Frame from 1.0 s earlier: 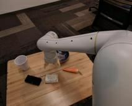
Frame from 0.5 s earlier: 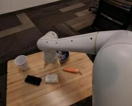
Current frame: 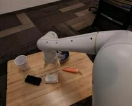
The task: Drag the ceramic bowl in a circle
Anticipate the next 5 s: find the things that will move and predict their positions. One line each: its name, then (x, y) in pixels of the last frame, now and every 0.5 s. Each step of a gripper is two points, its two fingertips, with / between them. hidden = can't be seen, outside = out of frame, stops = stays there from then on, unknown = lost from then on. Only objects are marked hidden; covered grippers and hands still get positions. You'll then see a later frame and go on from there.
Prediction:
robot's right gripper: (46, 69)/(59, 68) (46, 69)/(59, 68) (46, 69)/(59, 68) (46, 69)/(59, 68) (46, 69)/(59, 68) (46, 69)/(59, 68) (46, 69)/(59, 68) (47, 69)/(60, 68) (49, 67)/(62, 66) (53, 64)/(64, 62) (48, 64)/(59, 59)

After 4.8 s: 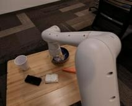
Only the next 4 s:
robot's right gripper: (51, 64)/(62, 61) (46, 61)/(57, 56) (46, 56)/(55, 51) (50, 51)/(59, 46) (62, 49)/(71, 45) (65, 57)/(75, 53) (56, 65)/(67, 60) (45, 66)/(55, 59) (41, 60)/(49, 53)

